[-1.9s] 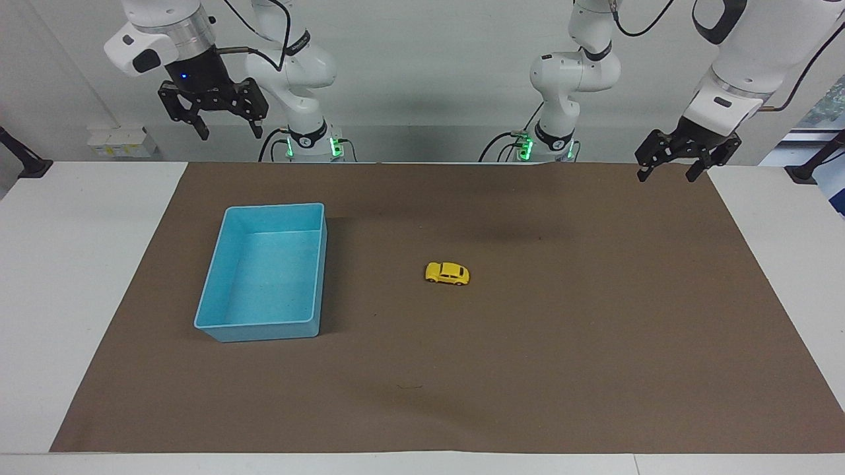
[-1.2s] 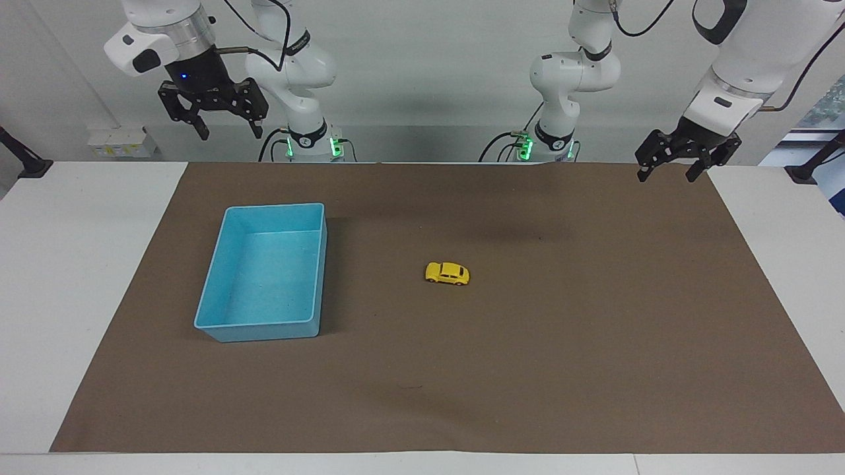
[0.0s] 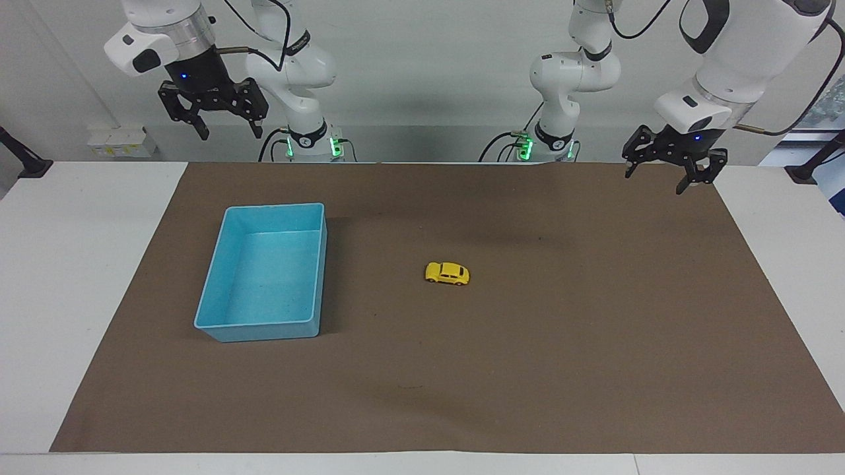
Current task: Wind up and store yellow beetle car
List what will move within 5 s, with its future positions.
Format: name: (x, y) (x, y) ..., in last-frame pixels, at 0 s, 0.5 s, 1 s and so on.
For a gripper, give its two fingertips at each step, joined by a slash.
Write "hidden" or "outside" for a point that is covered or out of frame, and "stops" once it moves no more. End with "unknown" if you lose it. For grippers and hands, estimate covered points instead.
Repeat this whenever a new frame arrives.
yellow beetle toy car: (448, 273) (448, 273) (448, 273) (448, 273) (448, 273) (448, 273) (448, 273) (448, 273) (448, 274) (450, 273) (464, 268)
robot's left gripper: (631, 175)/(678, 189) (615, 186)/(657, 209) (609, 193)/(649, 218) (588, 189)/(618, 218) (525, 195)/(544, 225) (478, 228)/(490, 256) (446, 246)/(454, 272) (443, 256)/(451, 282) (448, 262)/(454, 282) (453, 267)/(457, 280) (468, 259)/(475, 273)

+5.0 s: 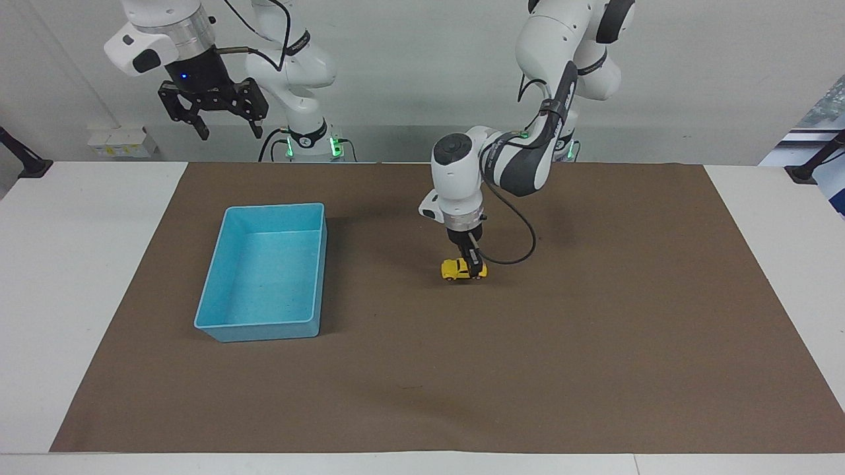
yellow beetle toy car: (463, 269) (471, 257) (470, 257) (471, 257) (481, 257) (505, 257) (520, 259) (497, 257) (420, 251) (354, 247) (353, 247)
robot's left gripper: (467, 261)/(473, 275) (474, 248)/(482, 262) (471, 250)/(478, 264) (471, 250)/(477, 263) (482, 250)/(488, 263) (509, 251)/(515, 264) (524, 251)/(531, 266) (533, 242)/(553, 269) (571, 245)/(611, 266) (593, 229)/(638, 234) (638, 204)/(682, 205)

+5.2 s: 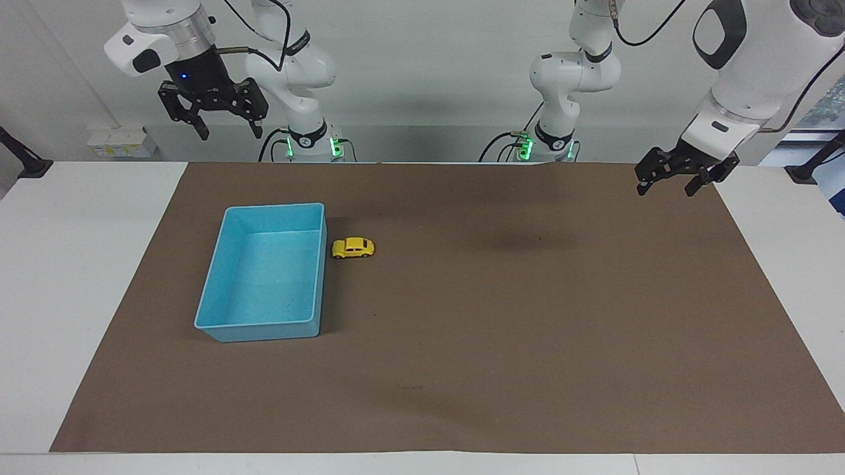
yellow beetle toy car: (353, 247) (353, 247) (353, 247) (353, 247) (353, 247) (353, 247) (353, 247) (353, 247) (353, 249) (351, 246) (339, 237)
robot's left gripper: (643, 191)/(687, 192) (651, 172)/(695, 172) stops
robot's right gripper: (207, 136)/(257, 135) (207, 129)/(257, 128) (206, 125)/(258, 114) (278, 152)/(313, 125) (310, 195)/(325, 163) (350, 228)/(358, 197) (351, 238)/(356, 208) (350, 249)/(354, 221) (354, 264)/(356, 241) (353, 257)/(355, 242) (346, 245)/(348, 228)

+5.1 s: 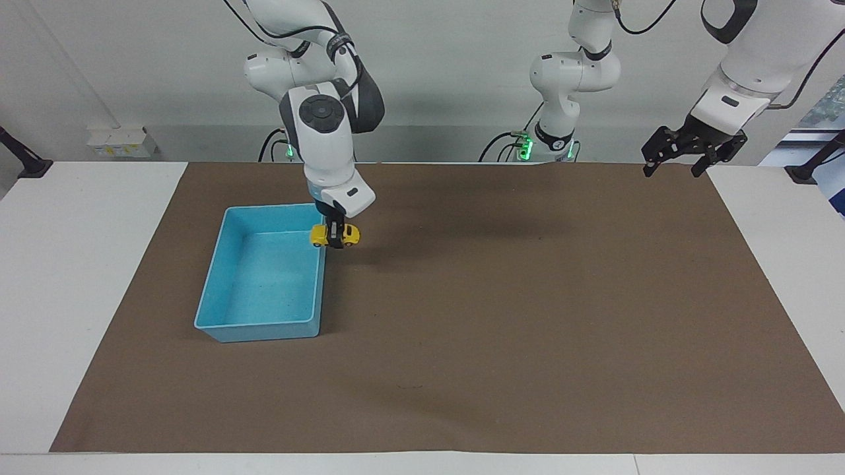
yellow beetle toy car: (335, 235) (279, 245) (266, 254) (270, 264) (274, 270) stops
robot's right gripper: (338, 246)/(339, 229) (280, 256)/(282, 238) (267, 263)/(269, 246) (273, 272)/(274, 256) (277, 280)/(278, 263) (271, 278)/(278, 246) (251, 243)/(273, 211) (254, 204)/(296, 185) (252, 173)/(298, 168) (230, 163)/(276, 163) (226, 159)/(273, 161)

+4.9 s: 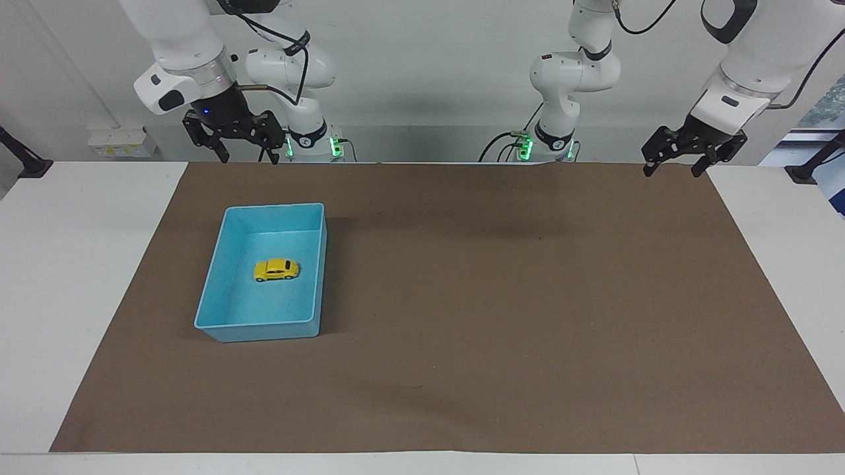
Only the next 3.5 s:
robot's right gripper: (228, 159)/(274, 161) (219, 153)/(266, 156) (211, 153)/(259, 158) (204, 153)/(252, 158) stops

